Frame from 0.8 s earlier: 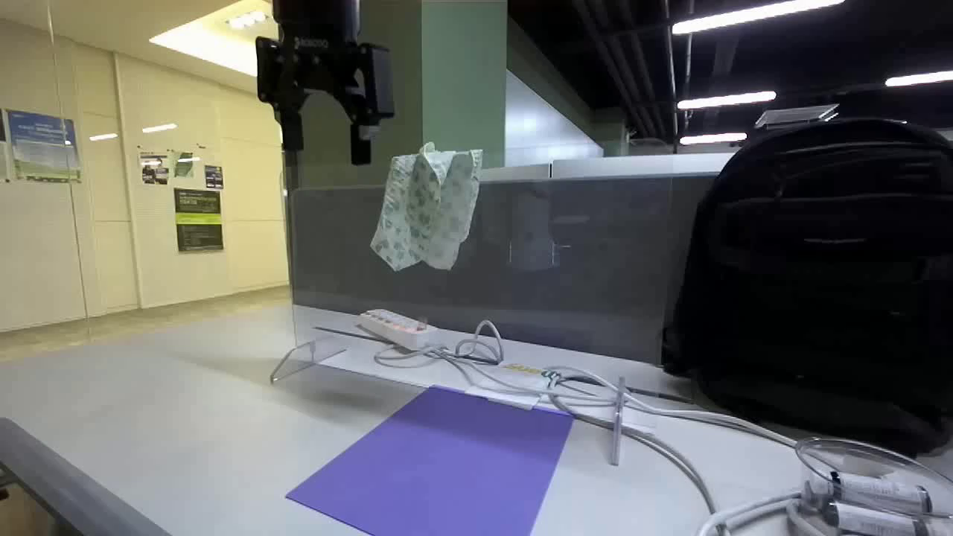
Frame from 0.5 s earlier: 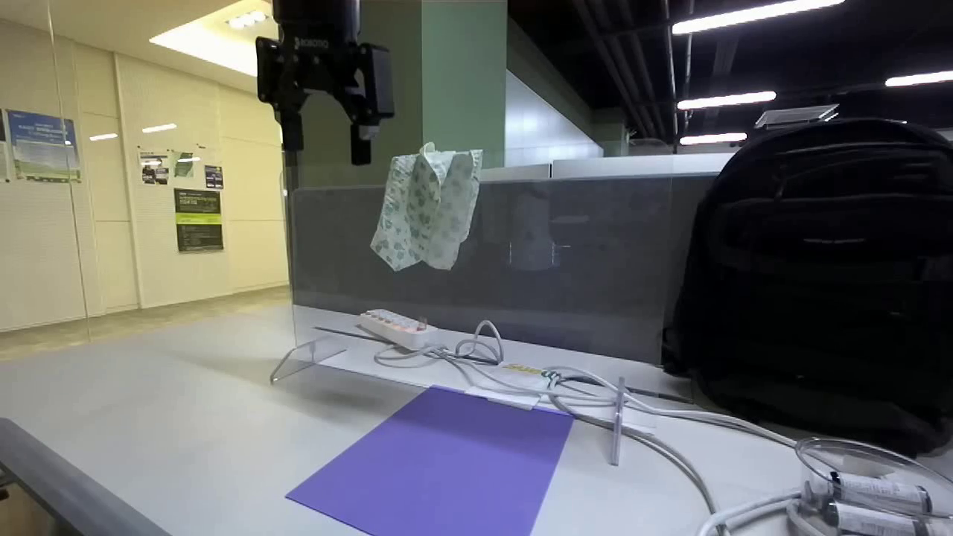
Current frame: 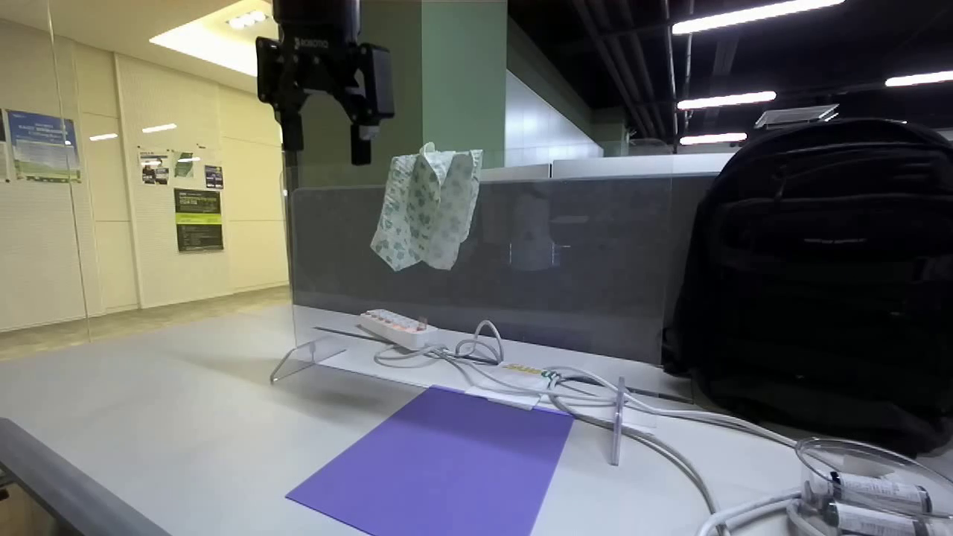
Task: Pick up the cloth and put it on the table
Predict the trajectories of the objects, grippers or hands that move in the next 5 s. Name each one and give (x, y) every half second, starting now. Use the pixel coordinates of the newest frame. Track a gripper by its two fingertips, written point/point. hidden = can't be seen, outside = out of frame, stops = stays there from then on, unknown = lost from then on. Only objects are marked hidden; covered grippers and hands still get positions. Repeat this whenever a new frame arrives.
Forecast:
green patterned cloth: (427, 205) (427, 205) (427, 205) (427, 205) (427, 205) (427, 205) (427, 206) (418, 212) (404, 220) (411, 348) (421, 409)
gripper: (361, 163)/(298, 151) (383, 166)/(321, 157) (416, 144)/(358, 143) (434, 140)/(378, 141) (448, 138)/(392, 147) (449, 148)/(395, 160) (460, 158)/(432, 165) (442, 168)/(442, 168) (402, 197)/(402, 197) (390, 263)/(389, 263) (422, 309)/(391, 311)

